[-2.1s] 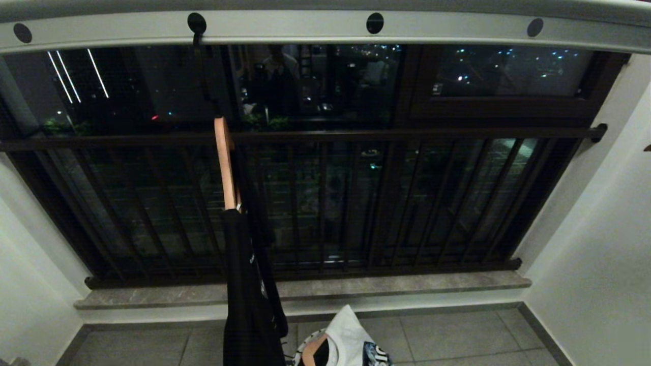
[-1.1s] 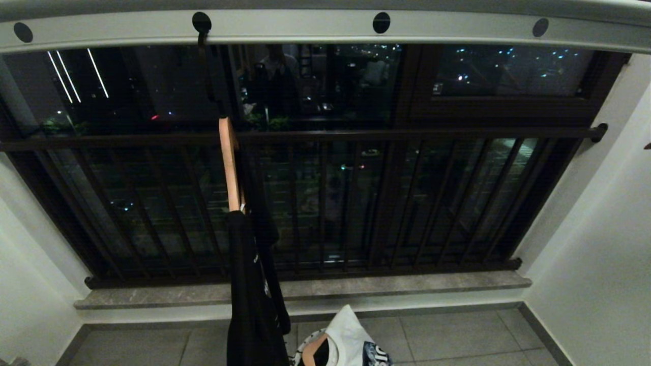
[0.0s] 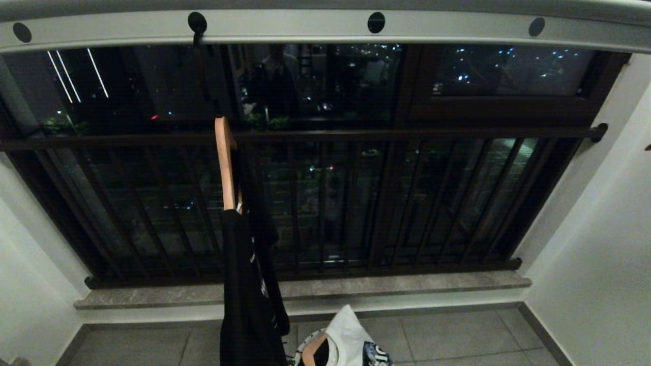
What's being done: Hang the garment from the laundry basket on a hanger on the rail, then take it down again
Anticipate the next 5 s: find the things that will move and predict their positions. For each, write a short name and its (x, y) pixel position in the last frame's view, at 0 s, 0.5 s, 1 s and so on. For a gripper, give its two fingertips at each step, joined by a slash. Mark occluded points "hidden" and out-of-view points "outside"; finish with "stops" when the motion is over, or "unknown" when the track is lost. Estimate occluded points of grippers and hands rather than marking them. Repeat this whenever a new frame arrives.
black printed T-shirt: (253, 280) (254, 280) (254, 280) (254, 280) (254, 280) (252, 280) (251, 280) (251, 280) (257, 280) (263, 280) (267, 280)
robot's left gripper: outside outside outside (82, 171)/(82, 170) (169, 155)/(174, 145) (195, 180)/(217, 155) (220, 178)/(249, 153) (249, 173)/(280, 150) (271, 169)/(297, 153) (279, 164)/(291, 157) (278, 162)/(290, 155)

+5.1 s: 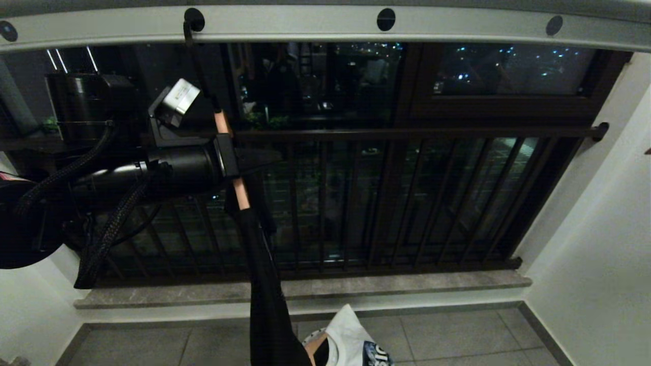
black printed T-shirt: (269, 280) (269, 279) (267, 273) (238, 268) (193, 279) (176, 285) (176, 282) (174, 279) stops
wooden hanger with black hook: (230, 147) (228, 139) (219, 119) (188, 113) (135, 159) (104, 208) (87, 224) (75, 225) (71, 224) (70, 225) (72, 231)
robot's left gripper: (278, 161)/(290, 154) (278, 155)/(290, 147) (279, 132)/(291, 123) (266, 118)/(279, 102) (220, 149)/(228, 133) (206, 227)/(213, 227) (187, 236)/(190, 239) (180, 236)/(182, 239) (177, 233)/(178, 236) (177, 238)/(179, 242) (178, 244)/(181, 249)

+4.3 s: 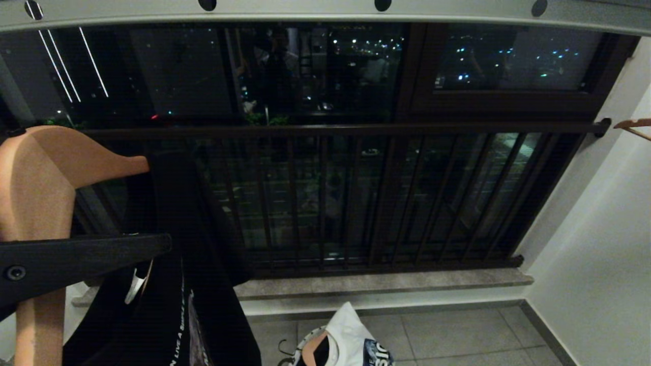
black printed T-shirt: (169, 277) (170, 278) (171, 280) (171, 280) (170, 280) (166, 278) (160, 271) (151, 261) (148, 259) (148, 258) (152, 252)
wooden hanger with black hook: (69, 224) (71, 229) (74, 234) (77, 239) (77, 242) (69, 239) (53, 228) (35, 211) (28, 205) (29, 201) (42, 177)
robot's left gripper: (175, 234)/(177, 237) (177, 240)/(179, 244) (179, 244)/(182, 250) (179, 246)/(183, 253) (179, 255)/(183, 263) (173, 253)/(176, 261) (159, 236)/(160, 242) (139, 222)/(136, 227) (133, 220)/(128, 225) (134, 220)/(128, 225) (145, 179)/(145, 176)

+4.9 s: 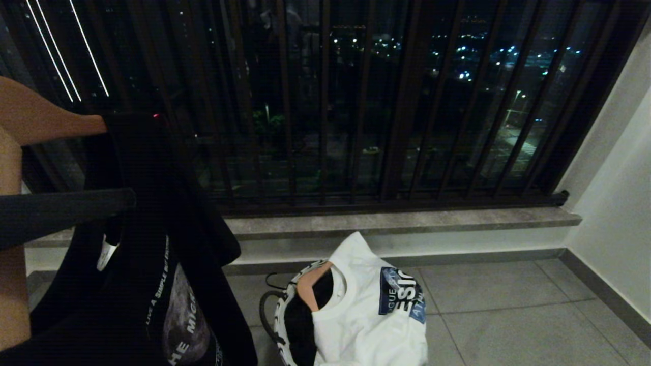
black printed T-shirt: (148, 252) (185, 253) (222, 254) (258, 255) (279, 268) (300, 282) (312, 294) (307, 304) (300, 310) (299, 310) (304, 306)
wooden hanger with black hook: (33, 183) (101, 141) (169, 98) (235, 61) (278, 92) (322, 123) (350, 155) (352, 186) (354, 212) (355, 234) (361, 254)
robot's left gripper: (141, 191)/(141, 189) (198, 111)/(210, 101) (246, 65)/(264, 54) (291, 59)/(311, 52) (339, 84)/(361, 79) (372, 126)/(394, 127) (380, 171)/(398, 175) (378, 200)/(394, 204) (373, 224)/(389, 229) (367, 242)/(381, 250) (371, 260)/(383, 270)

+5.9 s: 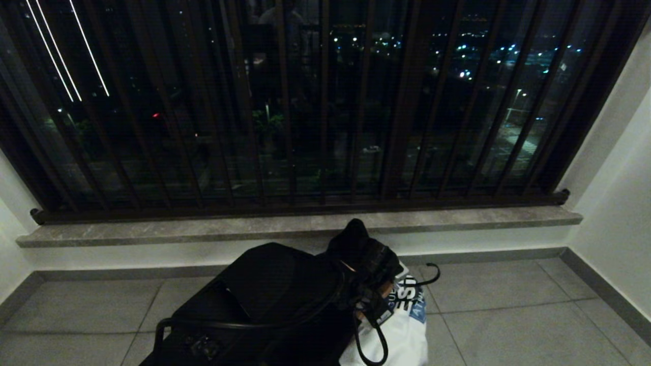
wooden hanger with black hook: (371, 289) (377, 293) (386, 300) (390, 308) (390, 315) stops
robot's left gripper: (385, 296)/(395, 308) (388, 300)/(397, 313) (395, 304)/(404, 317) (396, 300)/(413, 324) (395, 288)/(421, 321) (392, 287)/(410, 308) (362, 294)/(363, 295) (262, 264)/(263, 265) (123, 240)/(125, 241) (22, 282)/(25, 283) outside

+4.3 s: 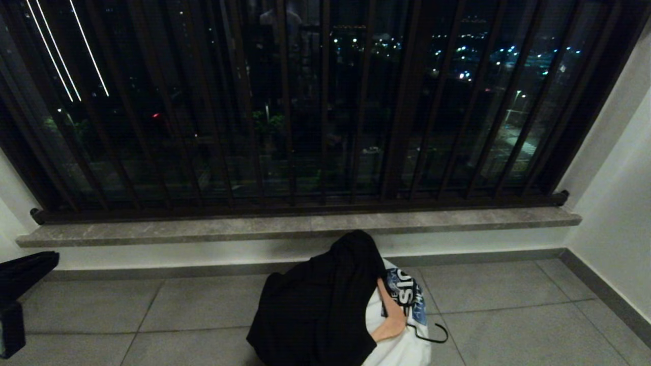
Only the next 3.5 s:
robot's left gripper: (67, 252)/(70, 253) outside outside outside outside stops

